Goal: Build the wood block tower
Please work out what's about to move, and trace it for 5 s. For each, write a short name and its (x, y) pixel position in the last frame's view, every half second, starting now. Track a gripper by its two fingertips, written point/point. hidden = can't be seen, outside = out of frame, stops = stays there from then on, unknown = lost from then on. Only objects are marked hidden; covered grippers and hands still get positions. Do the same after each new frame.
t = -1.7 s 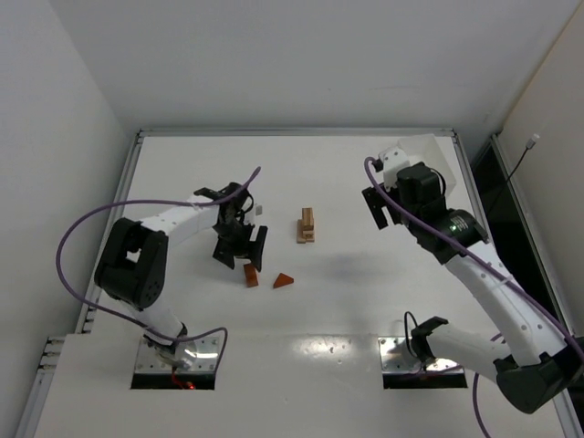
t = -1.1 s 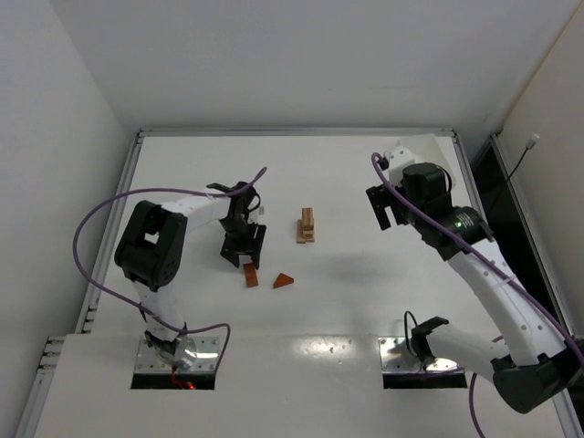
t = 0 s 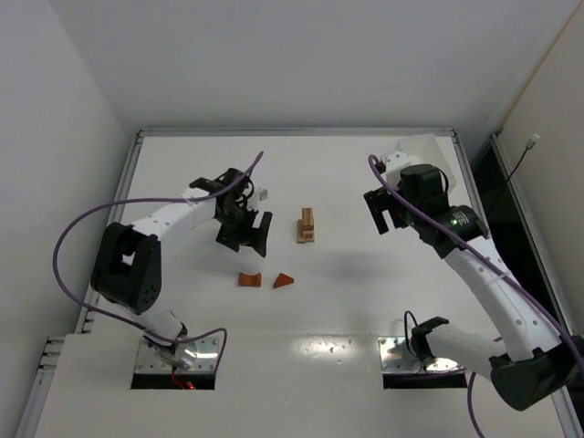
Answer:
red-brown arch block: (250, 280) (250, 280) (250, 280) (250, 279) (267, 260) (300, 226) (303, 200) (298, 187) (295, 178) (295, 177) (299, 174)
robot's left gripper: (242, 252)/(265, 256) (242, 262)/(252, 277) (243, 269)/(245, 288) (249, 276)/(249, 286) (251, 279)/(251, 286) (294, 237)/(295, 241) (303, 203)/(302, 203) (297, 194)/(297, 192) (296, 183)/(295, 182) (295, 184)/(294, 183) (301, 182)/(300, 181)
robot's right gripper: (377, 214)/(406, 200) (374, 225)/(401, 209) (373, 226)/(401, 210) (376, 226)/(403, 211) (374, 228)/(401, 212) (351, 231)/(374, 213) (340, 213)/(357, 203) (324, 191)/(335, 187) (316, 183)/(324, 180) (315, 179)/(322, 176) (308, 182)/(315, 180)

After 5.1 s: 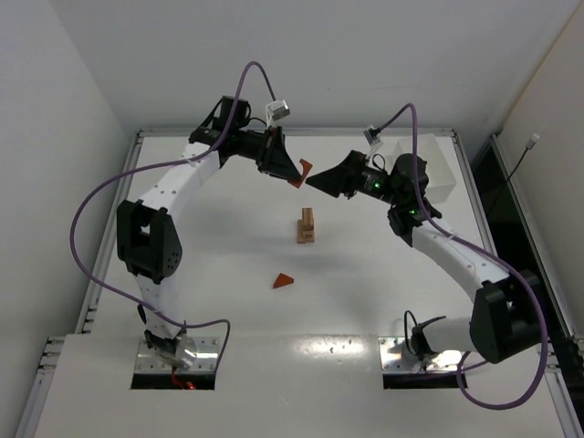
red-brown arch block: (300, 173) (304, 175) (305, 177) (319, 183) (338, 189) (364, 224) (381, 244) (379, 244) (374, 245) stops
robot's left gripper: (301, 181)/(300, 180) (305, 184)/(304, 182) (308, 186)/(306, 185) (306, 189)/(305, 187) (274, 185)/(275, 176) (228, 179)/(243, 174) (205, 185)/(227, 181) (203, 193)/(229, 187) (199, 213)/(220, 200) (208, 205)/(233, 200) (212, 195)/(240, 197)
robot's right gripper: (308, 183)/(314, 180) (307, 181)/(312, 178) (307, 175)/(309, 173) (307, 176)/(309, 175) (335, 181)/(338, 180) (361, 215)/(365, 214) (376, 242)/(383, 242) (372, 241)/(378, 241) (363, 231)/(378, 230) (371, 233)/(387, 230) (373, 252)/(391, 249)

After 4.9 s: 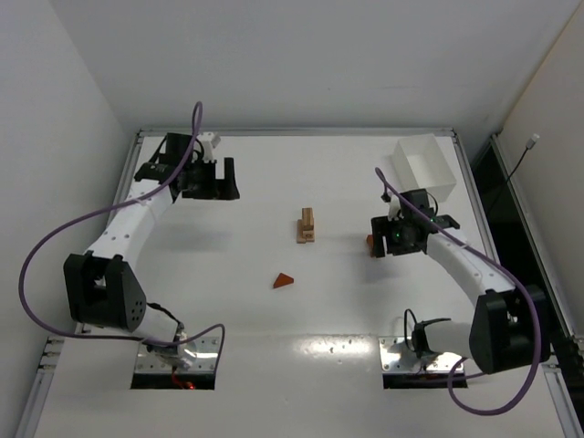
red-brown arch block: (374, 245) (374, 245) (374, 245) (375, 244) (372, 239) (357, 218) (319, 193) (314, 208) (310, 211) (307, 214) (307, 214)
robot's left gripper: (212, 195)/(240, 196) (213, 195)/(240, 196) (214, 195)/(241, 196) (215, 196)/(242, 197) (214, 197)/(242, 197) (209, 201)/(237, 200) (205, 200)/(234, 200) (205, 203)/(234, 203) stops
robot's right gripper: (373, 253)/(391, 250) (370, 256)/(388, 254) (367, 250)/(384, 248) (370, 252)/(381, 251) (372, 247)/(378, 246) (357, 225)/(363, 225) (315, 202)/(321, 202) (311, 215)/(317, 215) (307, 218)/(313, 218) (303, 218)/(310, 218) (302, 219)/(308, 219)

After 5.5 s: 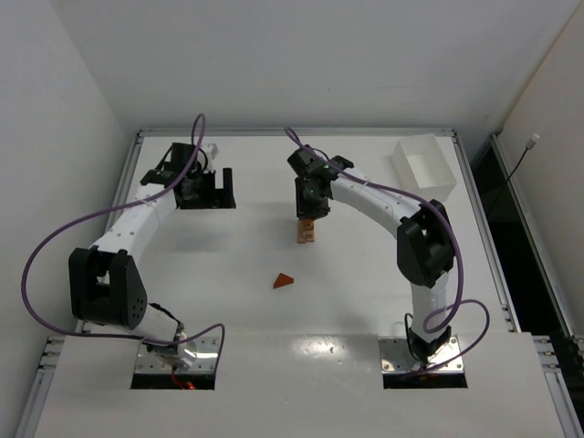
robot's left gripper: (207, 207)/(236, 206) (208, 207)/(237, 207) (208, 208)/(237, 207) (208, 207)/(237, 206) (215, 224)/(241, 224) (260, 258)/(277, 269) (265, 285)/(274, 294) (269, 283)/(277, 292) (276, 282)/(280, 287) (281, 283)/(281, 283) (282, 254)/(284, 256)
robot's right gripper: (302, 219)/(309, 218) (303, 219)/(310, 219) (304, 220)/(312, 220) (291, 220)/(317, 219) (301, 216)/(328, 206) (343, 211)/(373, 194) (380, 205)/(413, 194) (384, 206)/(417, 196) (383, 207)/(416, 197) (383, 207)/(416, 197) (368, 214)/(396, 204)

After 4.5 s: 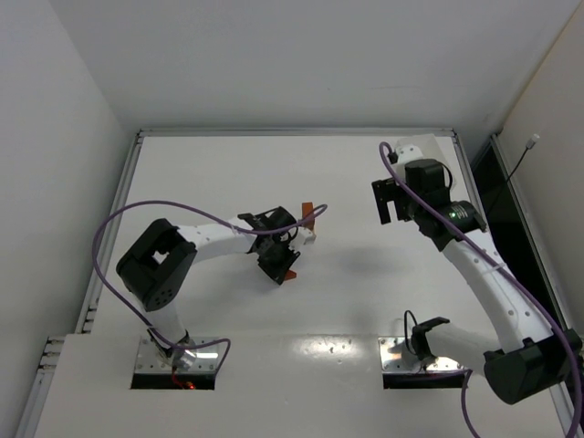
robot's left gripper: (281, 282)/(282, 283) (282, 252)/(284, 253) (274, 229)/(276, 231) (289, 233)/(290, 235) (302, 244)/(303, 247) (314, 252)/(315, 254) (318, 254)/(319, 256) stops
robot's right gripper: (383, 207)/(416, 197) (368, 215)/(396, 205) (339, 204)/(348, 202) (334, 194)/(338, 188) (332, 224)/(334, 218) (329, 244)/(330, 238) (329, 254)/(330, 247) (328, 255)/(330, 249) (331, 246)/(332, 244) stops

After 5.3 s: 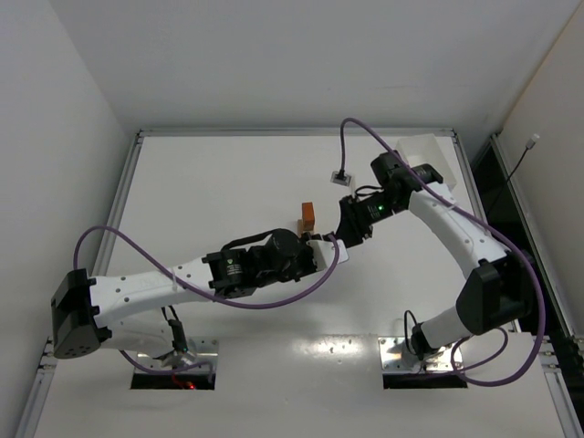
red-brown triangular block: hidden hidden (331, 204) (318, 203) hidden hidden hidden hidden hidden hidden hidden
robot's left gripper: (322, 253)/(323, 256) (314, 238)/(324, 266) (236, 183)/(268, 200) (199, 189)/(233, 195) (199, 198)/(232, 200) (202, 200)/(235, 202) (204, 200)/(236, 201) (207, 201)/(238, 203) stops
robot's right gripper: (329, 251)/(330, 248) (329, 254)/(330, 251) (335, 215)/(341, 213) (313, 200)/(320, 200) (305, 205)/(313, 204) (305, 204)/(312, 203) (301, 205)/(308, 204) (303, 206)/(310, 205) (305, 207)/(312, 206) (305, 209)/(312, 208) (292, 213)/(321, 210)

